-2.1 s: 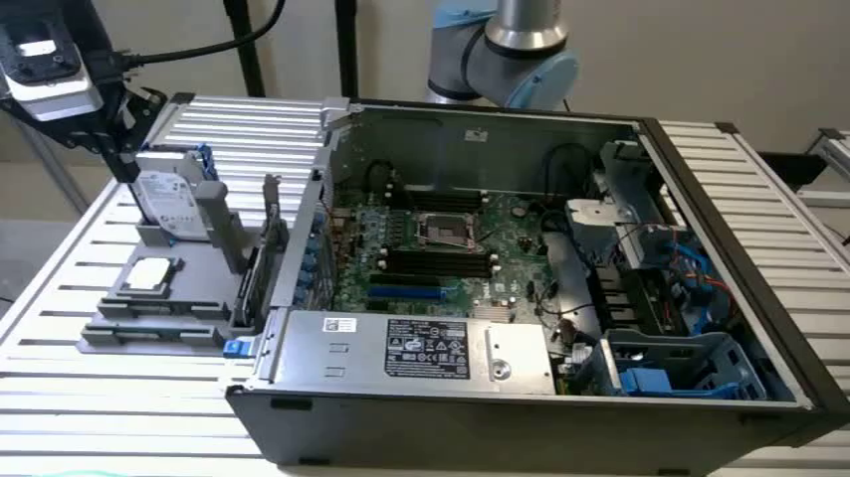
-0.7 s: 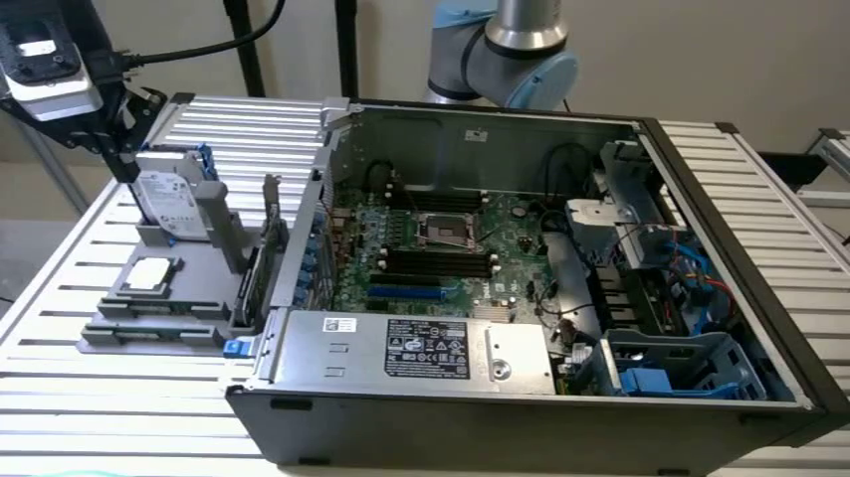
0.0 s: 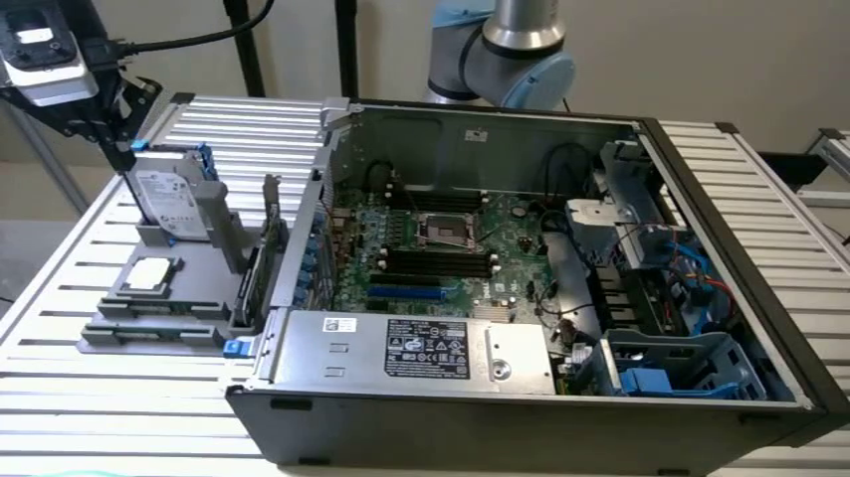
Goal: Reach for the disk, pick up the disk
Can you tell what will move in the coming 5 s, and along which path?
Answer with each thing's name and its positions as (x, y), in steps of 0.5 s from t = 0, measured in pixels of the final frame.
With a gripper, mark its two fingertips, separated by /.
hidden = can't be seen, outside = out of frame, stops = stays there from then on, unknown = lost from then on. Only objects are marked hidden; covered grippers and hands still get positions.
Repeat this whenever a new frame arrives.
black two-finger gripper: (124, 171)/(129, 168) (122, 156)/(127, 153) (121, 144)/(126, 142) (119, 136)/(125, 133) (118, 130)/(124, 128) stops

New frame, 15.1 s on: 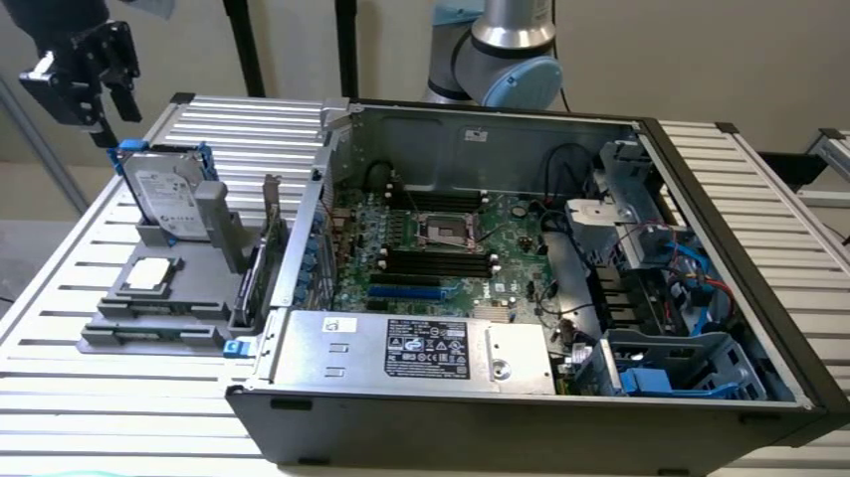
black two-finger gripper: (108, 147)/(133, 121) (112, 154)/(138, 127) (117, 160)/(142, 133) (122, 166)/(145, 139) (126, 172)/(149, 146) (129, 177)/(151, 151) (131, 182)/(153, 155) (132, 182)/(152, 158) (133, 182)/(151, 160) stops

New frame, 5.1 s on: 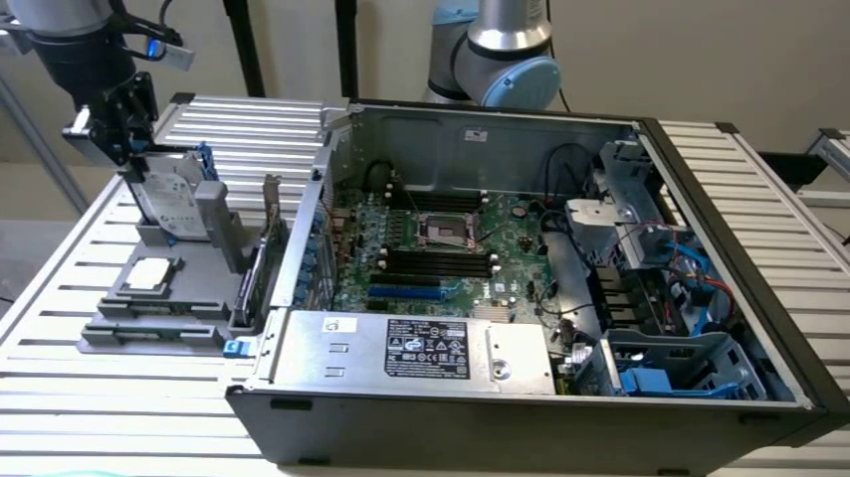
hard disk in blue caddy: (173, 193) (173, 193) (173, 193) (173, 193) (174, 192) (173, 193) (173, 193) (173, 193) (172, 192) (170, 188) (167, 175)
black two-finger gripper: (135, 183)/(149, 166) (136, 182)/(148, 168) (137, 182)/(147, 170) (138, 182)/(147, 170) (137, 182)/(145, 172) (136, 184)/(144, 173) (135, 184)/(143, 174) (135, 184)/(143, 174) (135, 183)/(143, 172) (133, 178)/(141, 167) (127, 164)/(135, 154)

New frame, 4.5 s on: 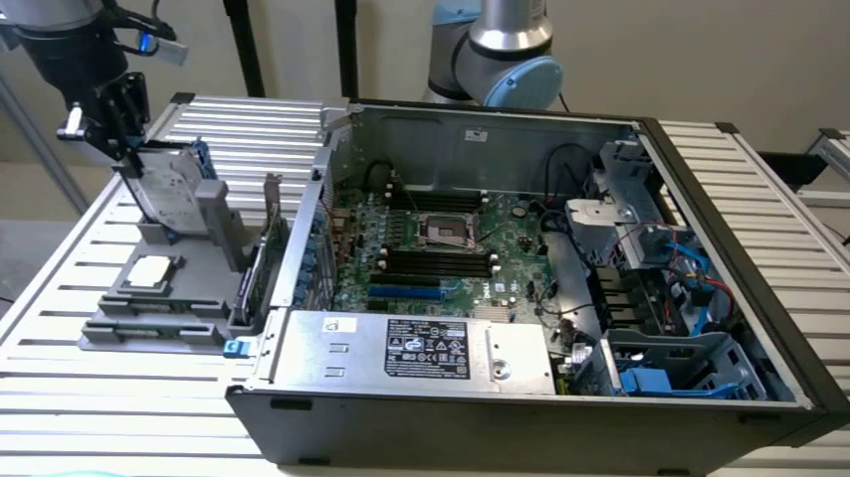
hard disk in blue caddy: (170, 188) (167, 175) (164, 160) (163, 144) (166, 127) (169, 109) (172, 92) (177, 75) (190, 59) (207, 44) (220, 32)
black two-finger gripper: (133, 178)/(141, 167) (127, 164)/(135, 154) (121, 148)/(129, 137) (118, 130)/(126, 120) (120, 111)/(127, 100) (121, 92)/(129, 81) (123, 72)/(131, 62) (128, 53)/(135, 42) (141, 31)/(149, 20) outside outside

